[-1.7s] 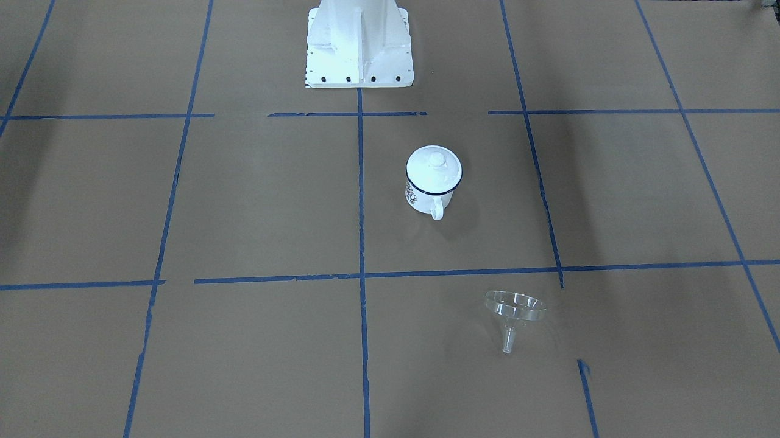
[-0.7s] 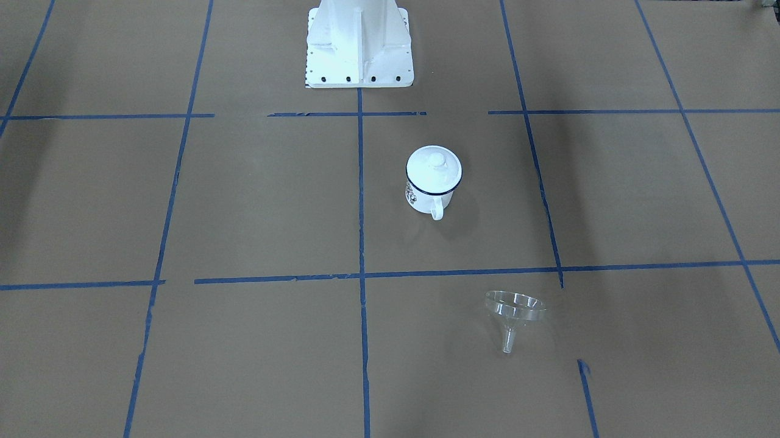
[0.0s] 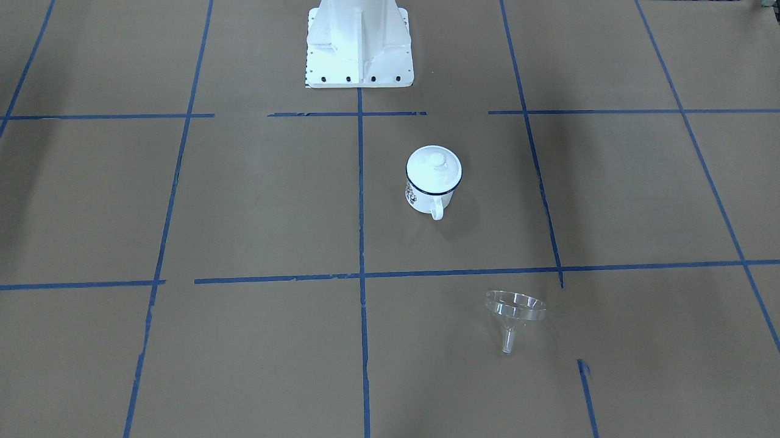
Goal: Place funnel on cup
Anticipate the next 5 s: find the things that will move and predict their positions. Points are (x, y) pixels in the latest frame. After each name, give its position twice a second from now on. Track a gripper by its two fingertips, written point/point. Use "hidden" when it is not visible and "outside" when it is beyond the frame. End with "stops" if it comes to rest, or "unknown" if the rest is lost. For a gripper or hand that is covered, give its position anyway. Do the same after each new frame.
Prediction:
white round lid: (434, 167) (434, 167) (434, 167) (434, 167) (434, 167) (434, 167) (434, 167) (439, 163) (447, 157) (455, 151) (483, 173)
robot's left gripper: outside outside (719, 135)/(662, 132) (562, 136)/(510, 134) (499, 147)/(451, 146) (464, 150)/(420, 154) (456, 158)/(417, 163) (448, 163)/(420, 166) (441, 157)/(425, 159) (463, 142)/(445, 144) (518, 153)/(501, 154)

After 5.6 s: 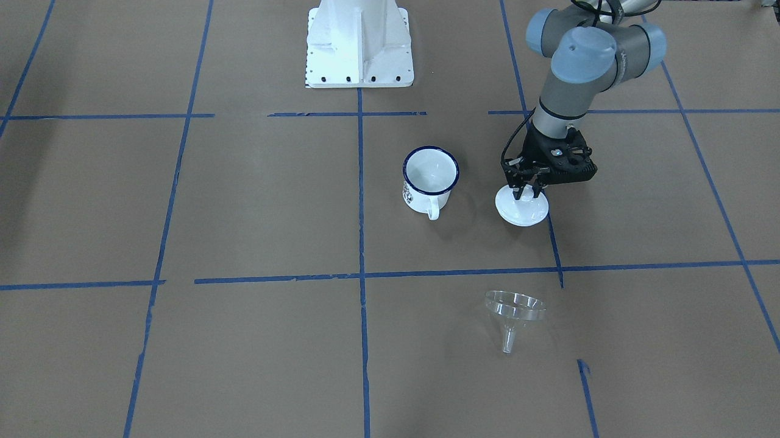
clear funnel: (513, 316) (513, 316) (513, 316) (513, 316) (513, 316) (514, 315) (515, 312) (509, 269) (498, 205) (485, 153) (461, 154)
robot's left gripper: (531, 196)/(515, 198) (538, 201)/(512, 202) (566, 215)/(523, 222) (549, 255)/(519, 278) (537, 298)/(520, 328) (520, 309)/(506, 334) (507, 319)/(505, 323) (536, 285)/(534, 288) (536, 198)/(532, 201) (459, 151)/(453, 154) (427, 156)/(421, 158)

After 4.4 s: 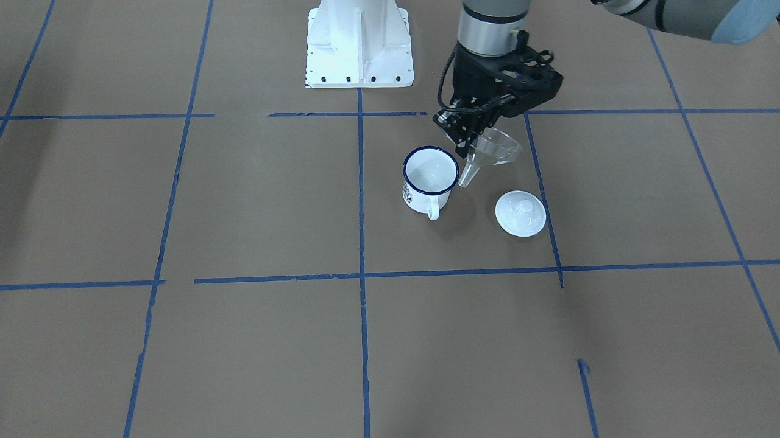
clear funnel: (490, 153) (466, 154) (448, 156) (444, 159) (439, 162) (434, 166) stops
robot's left gripper: (470, 156)/(465, 159) (429, 152)/(423, 155) (426, 161)/(420, 163) (422, 154)/(416, 156) (427, 151)/(409, 157) (437, 137)/(392, 150) (471, 128)/(419, 138) (555, 170)/(499, 173) (652, 216)/(593, 213) (747, 241)/(690, 232) outside/(776, 212)

